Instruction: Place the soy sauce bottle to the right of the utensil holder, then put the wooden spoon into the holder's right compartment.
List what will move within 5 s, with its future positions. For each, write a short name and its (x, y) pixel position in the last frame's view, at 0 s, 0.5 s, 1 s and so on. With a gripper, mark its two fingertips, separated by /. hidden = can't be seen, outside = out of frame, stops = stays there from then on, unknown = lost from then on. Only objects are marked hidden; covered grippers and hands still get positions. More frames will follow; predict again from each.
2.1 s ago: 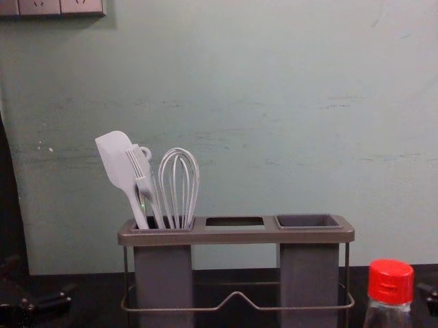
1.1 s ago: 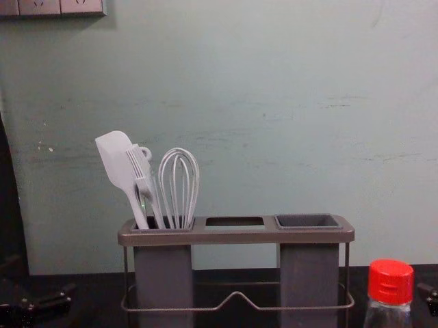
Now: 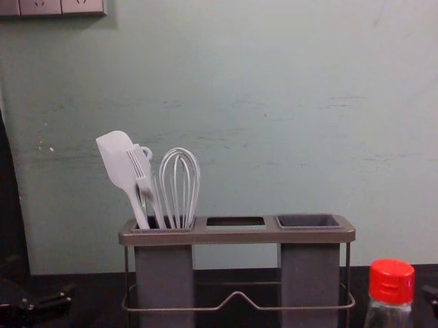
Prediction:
soy sauce bottle with red cap: (389, 307) (389, 307) (389, 307) (389, 307) (389, 307) (389, 307) (389, 308) (416, 312) (432, 307) (428, 290) (416, 279)
right gripper: (424, 290)/(437, 288) outside outside outside (363, 302)/(423, 268) (342, 293)/(399, 262) (349, 284)/(383, 265) (396, 264)/(417, 252) (423, 243)/(437, 236) (416, 222)/(435, 215) (399, 212)/(423, 204)

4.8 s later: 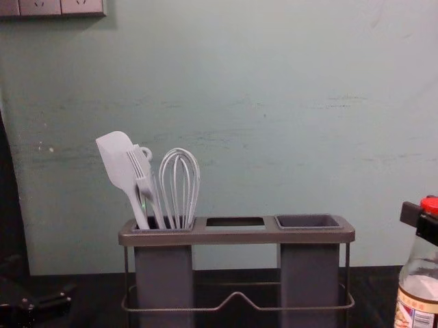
soy sauce bottle with red cap: (421, 280) (409, 278) (398, 275) (392, 276) (387, 277) (383, 279) (380, 281) stops
right gripper: (404, 213)/(430, 204) (390, 212)/(414, 204) (381, 209)/(404, 202) (376, 210)/(399, 204) (374, 209)/(401, 202) (375, 202)/(412, 194) (377, 196)/(423, 185) (338, 243)/(392, 221) (290, 303)/(352, 268) (285, 319)/(316, 303) outside

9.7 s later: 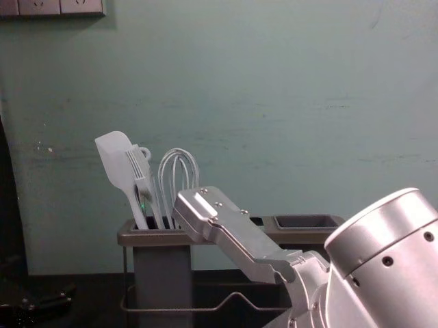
wooden spoon: hidden hidden hidden (274, 318) (316, 296) (330, 275) (344, 254) (344, 254) (336, 212) (324, 104) (312, 94)
right gripper: outside outside outside (236, 316)/(270, 313) (264, 262)/(297, 247) (279, 233)/(310, 219) (293, 204)/(323, 191) (293, 204)/(323, 191) (286, 146)/(315, 137) (279, 31)/(308, 27) (272, 25)/(299, 23)

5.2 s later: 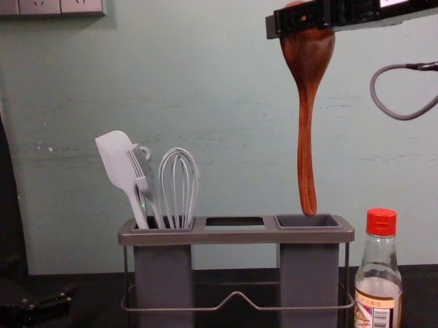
wooden spoon: (307, 94) (309, 120) (311, 169) (311, 211) (303, 221) (295, 232) stops
right gripper: (269, 27)/(296, 25) (271, 55)/(296, 51) (275, 105)/(300, 101) (278, 145)/(305, 139) (281, 141)/(319, 134) (284, 137)/(333, 130) (339, 115)/(377, 109) (395, 93)/(420, 89) (419, 119)/(437, 115) (423, 177)/(437, 172) (426, 234)/(437, 229)

